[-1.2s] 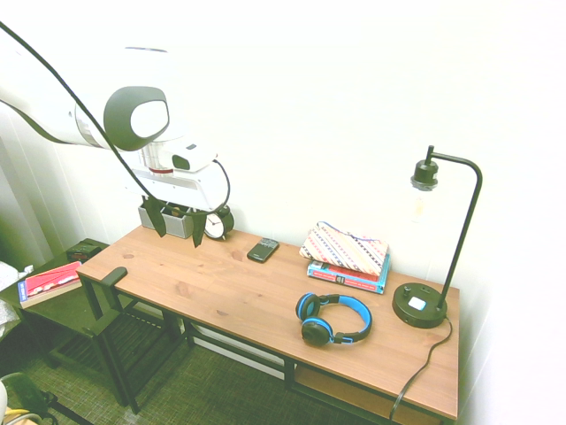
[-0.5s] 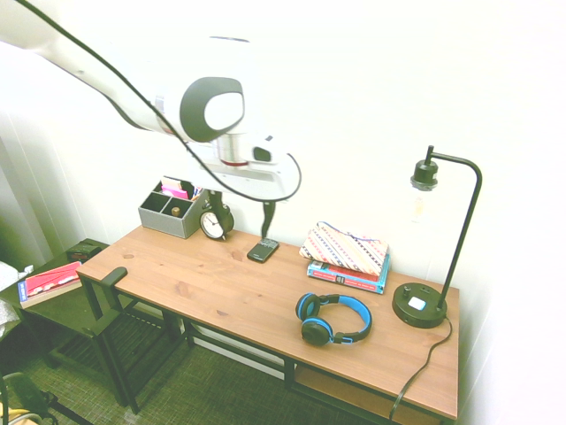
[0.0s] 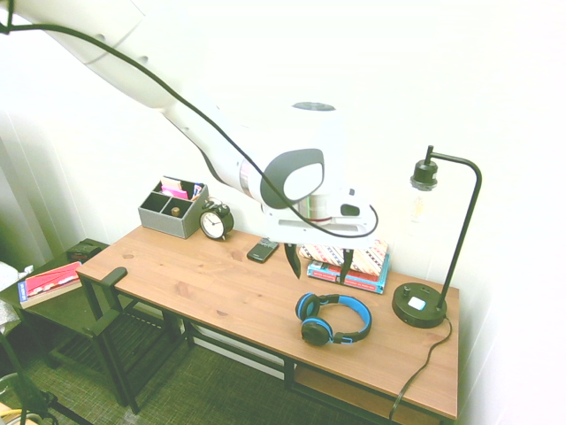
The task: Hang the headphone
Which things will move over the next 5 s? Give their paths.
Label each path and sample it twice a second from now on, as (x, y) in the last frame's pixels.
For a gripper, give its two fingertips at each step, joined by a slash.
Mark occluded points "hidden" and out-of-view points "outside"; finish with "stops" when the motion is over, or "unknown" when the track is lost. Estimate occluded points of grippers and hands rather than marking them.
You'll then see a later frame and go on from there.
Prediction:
black and blue headphones: (332, 320) (332, 320) (332, 320) (331, 319) (324, 308) (316, 297) (298, 286) (211, 280) (124, 275) (78, 281) (78, 302)
gripper: (343, 282)/(304, 277) (384, 312)/(345, 307) (389, 326)/(352, 319) (384, 324)/(357, 318) (376, 322)/(364, 319) (370, 321)/(370, 321) (340, 282)/(340, 282) (220, 239)/(220, 239) (131, 240)/(131, 240) (101, 273)/(101, 273) (103, 290)/(103, 290)

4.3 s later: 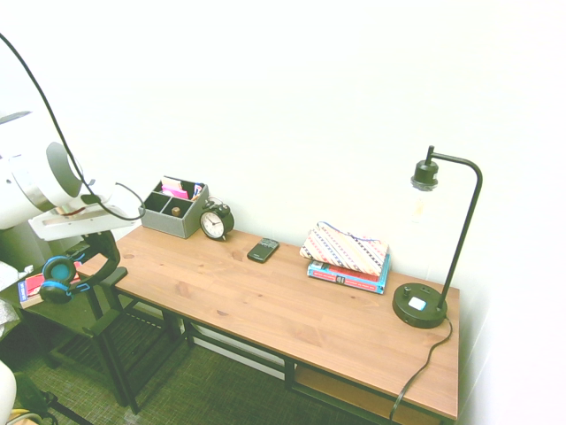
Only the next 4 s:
black and blue headphones: (78, 272) (78, 292) (78, 313) (79, 332) (90, 335) (100, 338) (105, 341) (105, 346) (105, 348)
gripper: (114, 258)/(114, 258) (98, 281)/(98, 281) (105, 302)/(105, 302) (118, 315)/(118, 315) (121, 319)/(118, 319) (126, 307)/(111, 308) (138, 261)/(114, 258) (223, 209)/(192, 204) (232, 201)/(192, 192)

